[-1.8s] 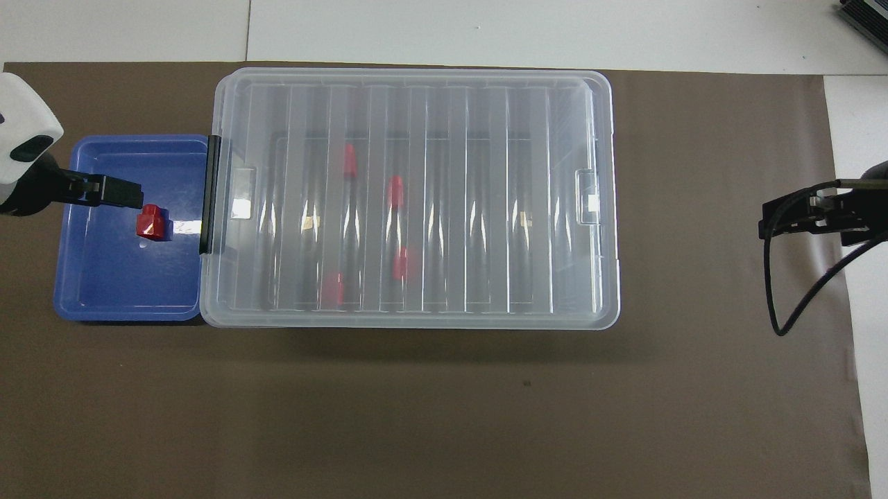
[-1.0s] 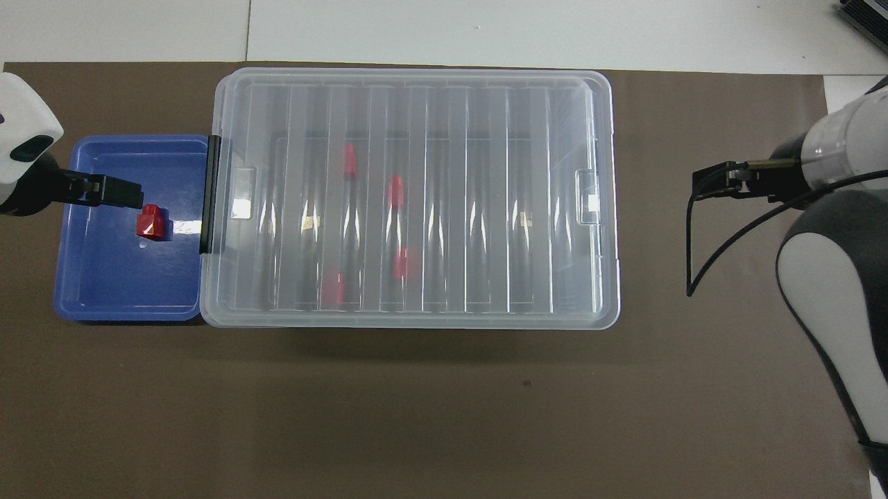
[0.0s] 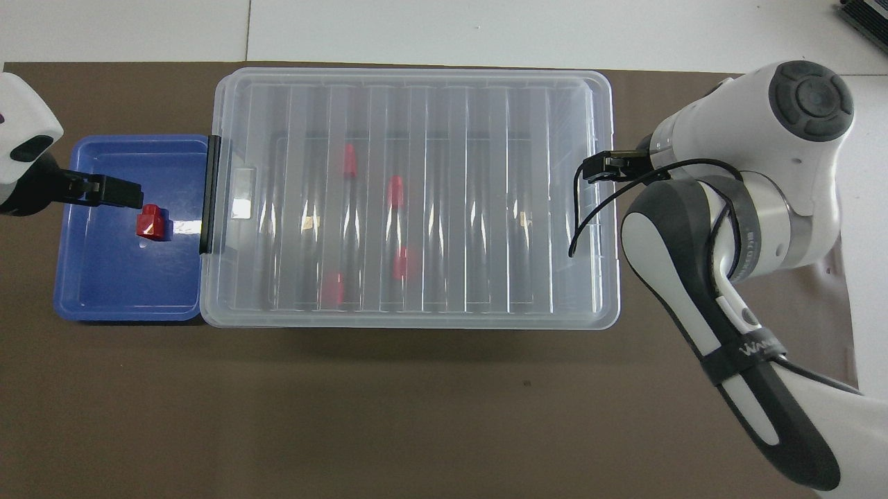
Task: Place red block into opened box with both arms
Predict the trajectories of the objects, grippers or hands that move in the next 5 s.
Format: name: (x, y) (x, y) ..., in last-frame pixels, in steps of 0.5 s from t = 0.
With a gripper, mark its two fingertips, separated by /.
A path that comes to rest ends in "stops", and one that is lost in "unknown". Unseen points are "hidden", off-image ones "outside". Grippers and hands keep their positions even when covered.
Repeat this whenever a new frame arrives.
clear plastic box lid: (412, 198) (421, 197) (445, 197) (478, 197) (494, 197) (510, 195) (528, 195) (540, 193) (542, 193) (549, 193) (549, 193)
robot's left gripper: (134, 198)/(63, 192) (134, 198)/(63, 192) (134, 198)/(63, 192) (134, 198)/(63, 192) (130, 196)/(59, 189) (91, 184)/(21, 184) (124, 187)/(65, 190) (151, 199)/(99, 202) (156, 207)/(106, 211) (164, 216)/(115, 219) (169, 224)/(126, 228)
robot's right gripper: (647, 181)/(592, 178) (661, 181)/(606, 176) (689, 178)/(633, 172) (712, 178)/(657, 169) (730, 177)/(673, 169) (752, 177)/(693, 169) (768, 182)/(709, 173) (781, 187)/(720, 178) (785, 190)/(724, 181) (798, 192)/(735, 185) (800, 186)/(735, 180)

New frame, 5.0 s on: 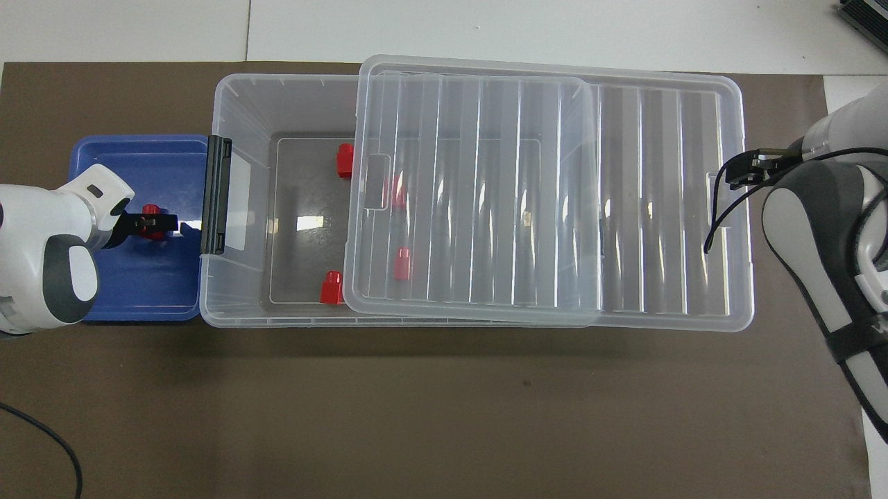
red block: (151, 222) (147, 217) (118, 187) (125, 172) (222, 170) (291, 177) (311, 191) stops
robot's left gripper: (168, 224)/(128, 227) (155, 220)/(137, 222) (127, 188)/(107, 190) (155, 169)/(133, 174) (257, 157)/(236, 166) (294, 176)/(274, 182) (315, 187)/(297, 191) (316, 197)/(299, 200) (325, 196)/(286, 203) (314, 187)/(263, 198) (292, 182)/(235, 199)
robot's right gripper: (801, 186)/(736, 179) (841, 195)/(769, 183) outside/(818, 211) outside/(815, 223) (887, 237)/(807, 225) (865, 244)/(787, 233) (860, 251)/(782, 240) stops

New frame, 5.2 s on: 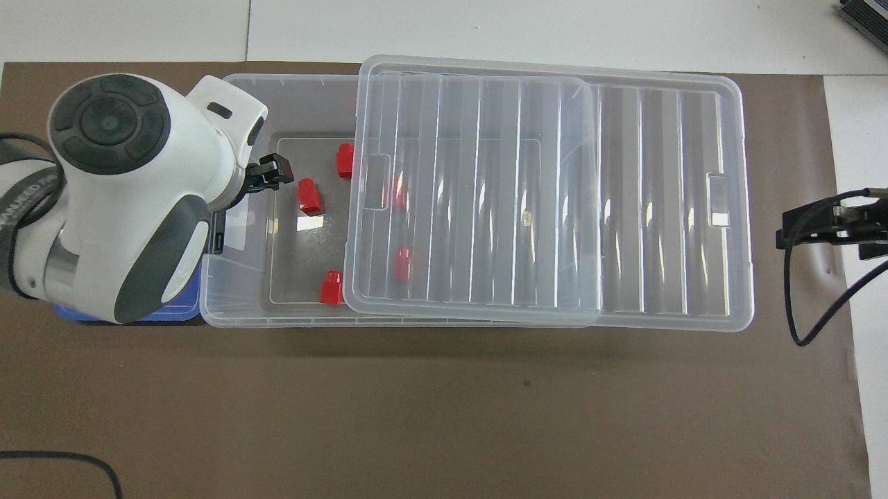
clear plastic box lid: (549, 193) (549, 193) (549, 193) (549, 193) (549, 193) (549, 193) (549, 193) (549, 193) (546, 193) (535, 196) (511, 198)
robot's left gripper: (269, 181)/(205, 199) (89, 192)/(8, 201) (85, 197)/(4, 206) (85, 198)/(4, 206) (85, 198)/(4, 206) (85, 198)/(4, 206) (85, 198)/(4, 206) (85, 198)/(5, 206) (85, 198)/(5, 206) (102, 197)/(26, 207) (101, 196)/(25, 207)
robot's right gripper: (860, 251)/(782, 240) (860, 251)/(782, 240) (860, 251)/(782, 240) (854, 241)/(784, 232) (800, 187)/(796, 187) (813, 154)/(812, 154) (785, 145)/(784, 145) (758, 134)/(758, 134) (738, 131)/(737, 131) (726, 130)/(726, 130) (704, 129)/(704, 129)

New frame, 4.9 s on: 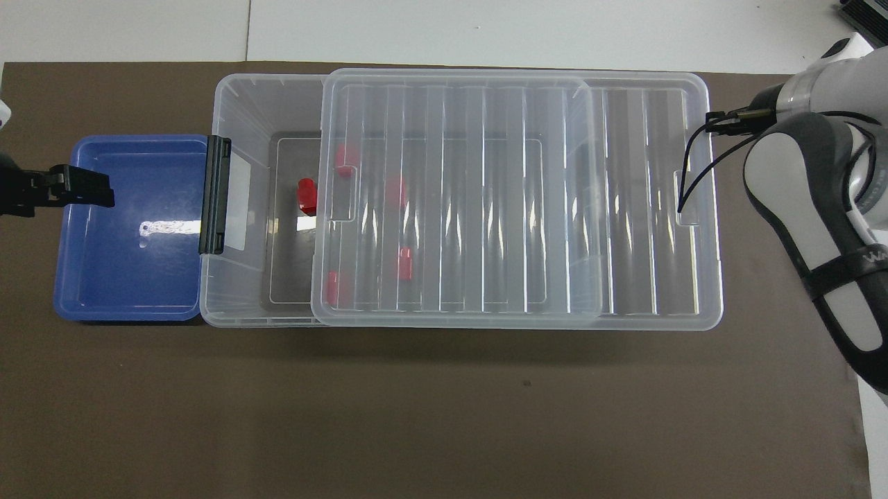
clear plastic box lid: (516, 198) (493, 198) (466, 198) (442, 200) (431, 199) (416, 199) stops
robot's right gripper: (709, 129)/(708, 129) (689, 130)/(689, 130) (656, 133)/(655, 133) (636, 136)/(635, 136) (628, 137)/(627, 137) (612, 142)/(612, 142) (632, 153)/(617, 151) (729, 159)/(667, 154) (833, 217)/(757, 207) (834, 238)/(758, 228) (830, 241)/(756, 231)

